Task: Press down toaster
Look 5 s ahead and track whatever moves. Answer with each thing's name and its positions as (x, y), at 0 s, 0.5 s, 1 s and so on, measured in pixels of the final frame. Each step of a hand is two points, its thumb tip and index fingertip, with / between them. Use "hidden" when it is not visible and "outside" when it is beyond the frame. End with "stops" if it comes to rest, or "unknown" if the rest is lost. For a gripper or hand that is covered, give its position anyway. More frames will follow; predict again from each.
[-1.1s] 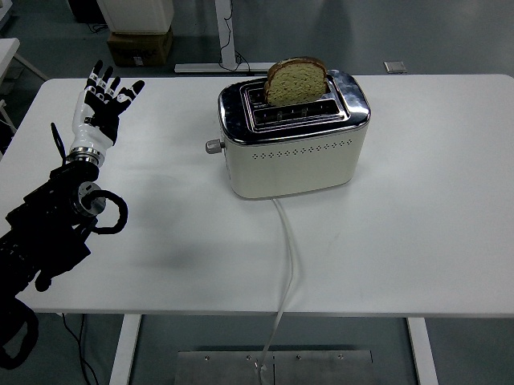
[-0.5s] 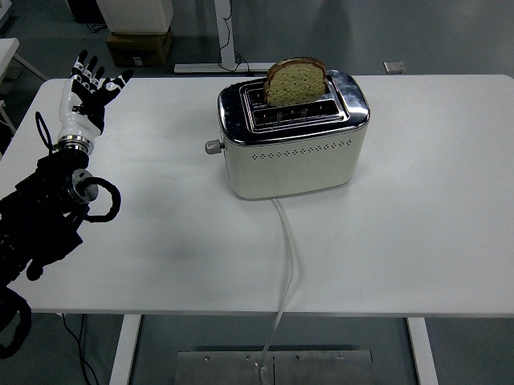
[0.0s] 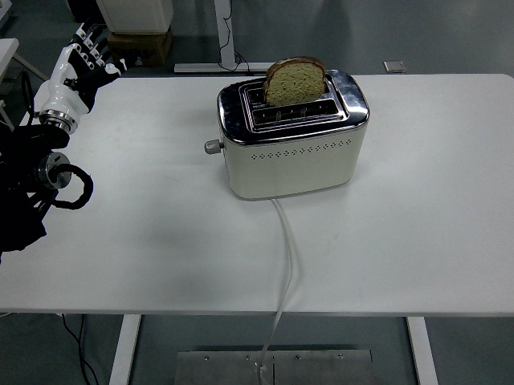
slice of bread: (296, 84) (296, 84) (296, 84) (296, 84) (296, 84) (296, 84) (296, 84) (296, 84) (296, 86) (296, 92) (296, 99)
silver toaster lever: (214, 147) (214, 147) (214, 147) (214, 147) (214, 147) (214, 147) (214, 147) (214, 147) (214, 148) (214, 152) (217, 159)
black and white robot hand: (130, 60)/(112, 47) (140, 103)/(119, 72) (119, 127)/(116, 71) (119, 155)/(141, 87) (131, 182)/(167, 119) (156, 196)/(194, 135) (160, 202)/(199, 142) (165, 202)/(202, 141) (169, 205)/(206, 144) (171, 211)/(207, 150) (173, 219)/(207, 158)

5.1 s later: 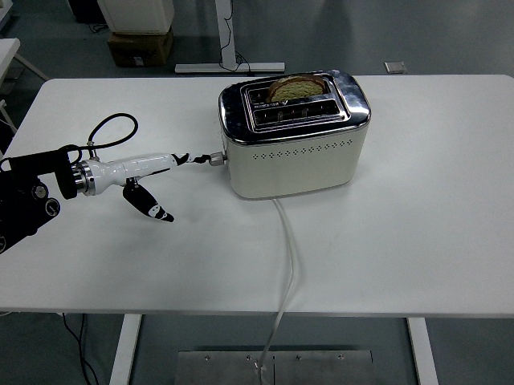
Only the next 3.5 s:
slice of bread: (296, 100) (296, 105) (296, 93) (296, 84) stops
silver toaster lever: (217, 160) (218, 165) (216, 155) (214, 147) stops
black and white robot hand: (173, 220)/(207, 160) (177, 228)/(210, 167) (175, 233)/(207, 173) (166, 220)/(193, 160) (162, 179)/(168, 126) (161, 129)/(144, 93) (152, 92)/(130, 80) (141, 84)/(121, 85)

